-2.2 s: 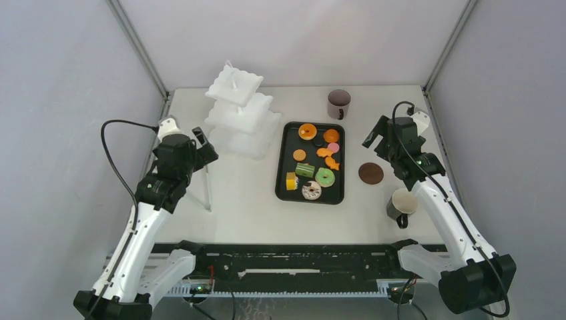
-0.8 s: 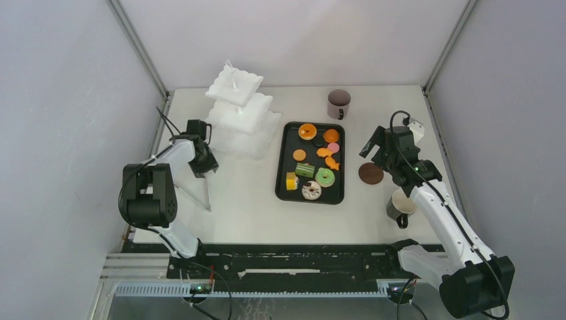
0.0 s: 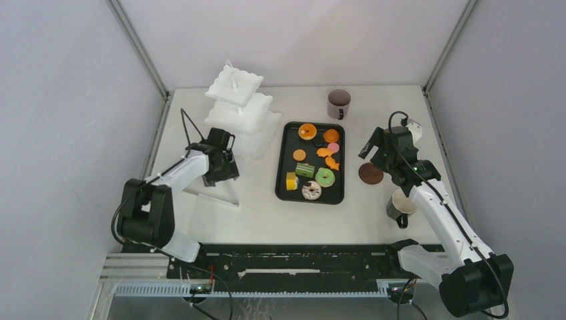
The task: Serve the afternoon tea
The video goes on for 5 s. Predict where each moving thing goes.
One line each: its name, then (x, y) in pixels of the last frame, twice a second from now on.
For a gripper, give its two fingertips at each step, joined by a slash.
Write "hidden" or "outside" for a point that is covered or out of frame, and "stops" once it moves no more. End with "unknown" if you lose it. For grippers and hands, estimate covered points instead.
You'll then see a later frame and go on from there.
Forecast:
robot's left gripper: (215, 184)/(233, 179) (214, 193)/(235, 179) (216, 202)/(233, 185) (210, 201)/(226, 183) (207, 201)/(223, 185) (207, 201)/(224, 185) (208, 201)/(224, 185) (208, 200)/(223, 186) (210, 199)/(222, 187) stops

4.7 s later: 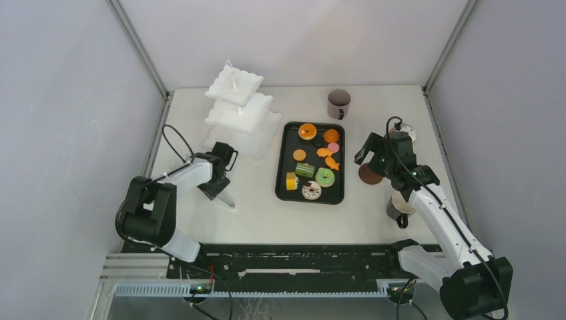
white-handled metal tongs: (210, 184) (210, 184) (214, 186) (217, 188) (221, 188) (220, 188) (220, 187) (220, 187) (235, 199) stops
robot's left gripper: (212, 197)/(219, 190) (212, 197)/(220, 189) (212, 196)/(220, 189) (222, 201)/(231, 195) (216, 203)/(235, 190) (211, 201)/(230, 186) (215, 195)/(228, 185) (219, 189)/(220, 189) (235, 200)/(237, 200) (225, 202)/(246, 199) (221, 196)/(246, 190)

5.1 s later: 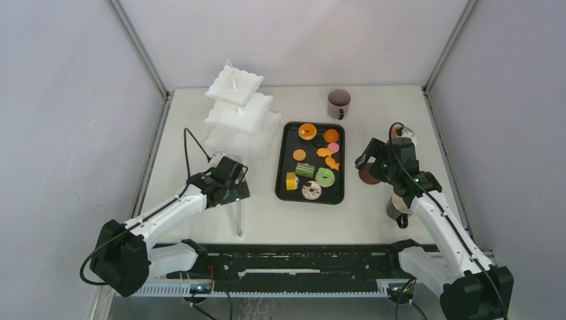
white-handled metal tongs: (238, 201) (238, 201) (237, 200) (234, 200) (241, 196) (261, 202) (269, 200) (270, 197) (271, 189) (257, 166) (234, 138)
yellow cake slice: (292, 181) (292, 181) (292, 181) (292, 181) (292, 181) (292, 181) (292, 181) (291, 180) (290, 171) (278, 143) (255, 109)
robot's left gripper: (219, 200)/(243, 193) (224, 207)/(244, 201) (230, 201)/(242, 197) (231, 201)/(235, 201) (242, 198)/(246, 198) (257, 203)/(267, 206) (263, 202)/(275, 205) (266, 199)/(277, 201) (271, 196)/(276, 197) (261, 166)/(267, 166) (239, 143)/(244, 142)

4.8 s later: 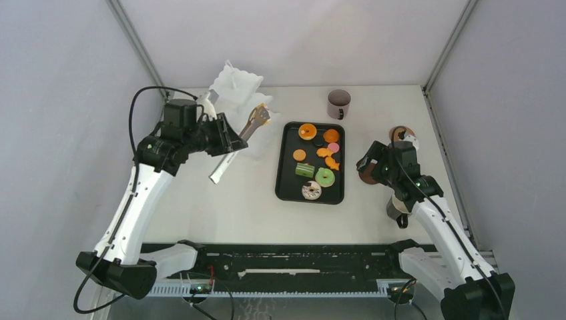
white-handled metal tongs: (240, 143) (220, 127) (204, 115) (204, 110) (206, 108) (207, 108) (206, 109) (205, 109) (203, 109) (198, 107) (193, 106)
yellow cake slice: (261, 115) (240, 97) (221, 83) (221, 81) (223, 82) (224, 82) (223, 84) (222, 85) stops
robot's left gripper: (241, 146)/(246, 144) (223, 128)/(228, 126) (203, 118)/(207, 115) (207, 113)/(211, 109) (210, 109)/(213, 105) (210, 111)/(213, 107) (209, 114)/(215, 107) (207, 118)/(214, 109) (203, 113)/(210, 105) (198, 114)/(207, 105) (192, 111)/(201, 103)

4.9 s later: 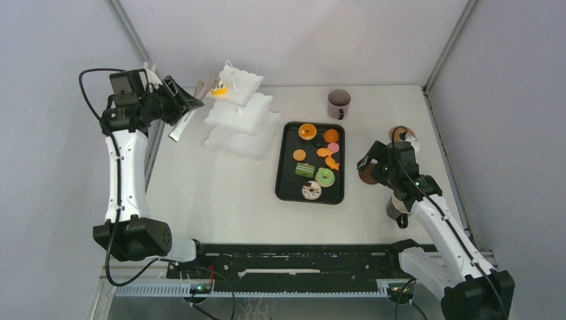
white-handled metal tongs: (195, 107) (179, 99) (225, 128) (258, 164) (276, 183) (281, 187) (283, 190) (282, 194) (281, 197) (281, 199) (274, 172)
white sprinkled donut: (311, 190) (311, 190) (311, 190) (311, 190) (311, 190) (311, 190) (312, 190) (313, 189) (313, 190) (313, 191) (304, 157)
robot's left gripper: (193, 112)/(202, 103) (181, 100)/(187, 96) (229, 126)/(233, 126) (267, 169)/(271, 171) (278, 181)/(287, 185) (278, 186)/(289, 190) (278, 190)/(289, 194) (279, 195)/(289, 198) (279, 199)/(289, 203) (282, 201)/(287, 203) (282, 186)/(287, 188)

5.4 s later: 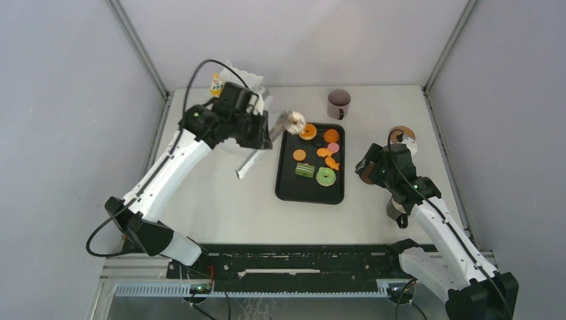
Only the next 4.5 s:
white-handled metal tongs: (266, 145) (234, 111) (236, 108) (236, 106) (236, 106) (234, 104) (231, 103) (242, 128) (268, 167) (275, 176)
white sprinkled donut: (294, 123) (253, 78) (249, 79) (247, 80) stops
robot's left gripper: (265, 146)/(271, 147) (234, 112)/(240, 111) (234, 110)/(241, 108) (235, 109)/(241, 107) (235, 110)/(242, 107) (232, 109)/(242, 106) (228, 106)/(238, 102) (238, 123)/(247, 122) (273, 177)/(280, 180) (274, 177)/(281, 181)

